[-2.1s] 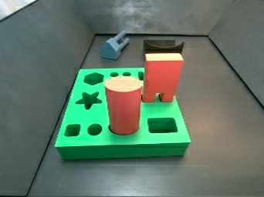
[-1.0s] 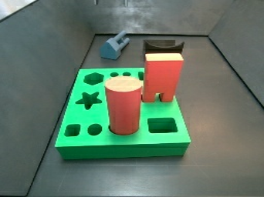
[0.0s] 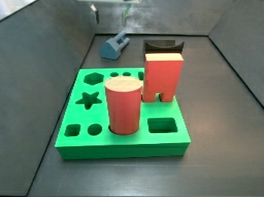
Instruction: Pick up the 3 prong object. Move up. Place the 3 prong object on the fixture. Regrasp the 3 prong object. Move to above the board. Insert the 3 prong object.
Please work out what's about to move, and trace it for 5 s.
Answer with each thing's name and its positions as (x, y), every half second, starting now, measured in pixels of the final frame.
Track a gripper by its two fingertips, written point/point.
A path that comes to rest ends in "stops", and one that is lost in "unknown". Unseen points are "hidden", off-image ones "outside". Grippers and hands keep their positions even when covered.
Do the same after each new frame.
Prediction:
blue three-prong object: (114, 46) (114, 46) (114, 46) (114, 46) (114, 47) (113, 47) (112, 45) (112, 37) (110, 25) (109, 12) (109, 2)
gripper: (124, 25)/(100, 23) (123, 37)/(100, 35) (122, 45)/(101, 41) (123, 54)/(103, 50) (117, 56)/(108, 54) (116, 57)/(107, 54) (115, 55)/(106, 53) (114, 46)/(105, 44) (114, 36)/(105, 35) (113, 22)/(103, 20) (112, 4)/(101, 4)

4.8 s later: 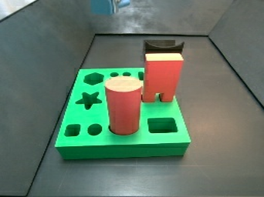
blue three-prong object: (108, 3) (110, 0) (122, 0) (137, 0) (147, 2) (157, 3) (167, 6) (167, 12) (166, 22) (166, 33) (167, 36)
gripper: (112, 11)/(102, 10) (118, 4)/(106, 4) (131, 3)/(118, 4) (145, 3)/(130, 4) (156, 7)/(142, 8) (166, 9)/(153, 9) (176, 9)/(162, 9) (177, 8)/(163, 8) (174, 26)/(161, 25) (172, 43)/(160, 43) (172, 45)/(160, 45)

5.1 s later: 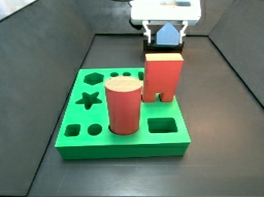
gripper: (178, 45)/(155, 45) (184, 30)/(155, 30) (190, 7)/(158, 8) outside outside outside outside outside outside (188, 0)/outside (182, 25)/(154, 25)

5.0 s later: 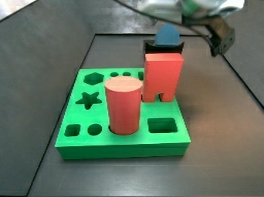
blue three-prong object: (167, 36) (165, 36) (168, 25) (174, 9) hidden hidden (140, 0) (131, 1) (127, 2) (132, 4) (130, 11)
gripper: (182, 25)/(154, 25) (179, 42)/(154, 43) (174, 29)/(163, 29) (181, 4)/(168, 4) outside outside outside outside outside outside outside

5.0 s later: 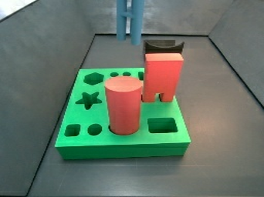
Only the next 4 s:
blue three-prong object: (130, 11) (129, 17) (128, 24) (126, 30) (121, 35) (118, 39) (120, 44) (119, 49) (128, 51)
green shape board: (123, 112) (123, 112) (123, 112) (123, 112) (123, 112) (123, 112) (123, 112) (123, 113) (128, 100)
red oval peg: (124, 106) (124, 106) (124, 106) (124, 106) (124, 106) (124, 106) (124, 106) (124, 106) (128, 91)
red two-legged block: (162, 77) (162, 77) (162, 77) (162, 77) (162, 77) (162, 77) (162, 77) (162, 78) (164, 69)
gripper: outside (139, 8)/(124, 2) (138, 17)/(126, 10) (133, 25)/(122, 17) (126, 33)/(117, 25) (125, 37)/(116, 29) (126, 41)/(116, 34) (126, 46)/(117, 39) (131, 51)/(124, 45)

